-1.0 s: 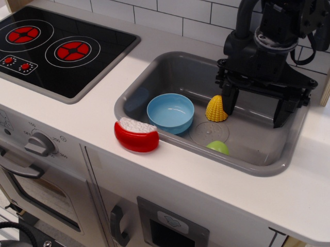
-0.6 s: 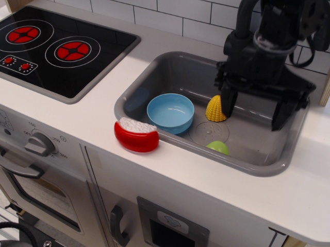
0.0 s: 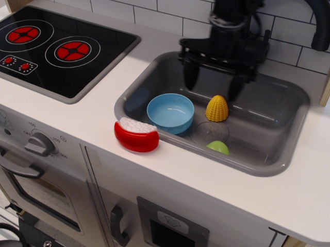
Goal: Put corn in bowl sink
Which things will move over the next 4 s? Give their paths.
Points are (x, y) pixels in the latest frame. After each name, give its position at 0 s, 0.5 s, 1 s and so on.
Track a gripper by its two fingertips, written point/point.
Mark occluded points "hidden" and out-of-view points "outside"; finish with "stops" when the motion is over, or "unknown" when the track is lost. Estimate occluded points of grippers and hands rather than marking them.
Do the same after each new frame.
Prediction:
yellow toy corn: (217, 109) (217, 109) (216, 109) (214, 110) (212, 112) (210, 101) (194, 92) (164, 88) (179, 115)
black robot gripper: (190, 89)/(232, 101) (191, 91)/(229, 102) (197, 98)/(231, 108) (199, 103)/(229, 112) (201, 108)/(226, 115) (197, 98)/(224, 104) (181, 90)/(208, 94) (151, 87)/(178, 90) (140, 89)/(179, 92)

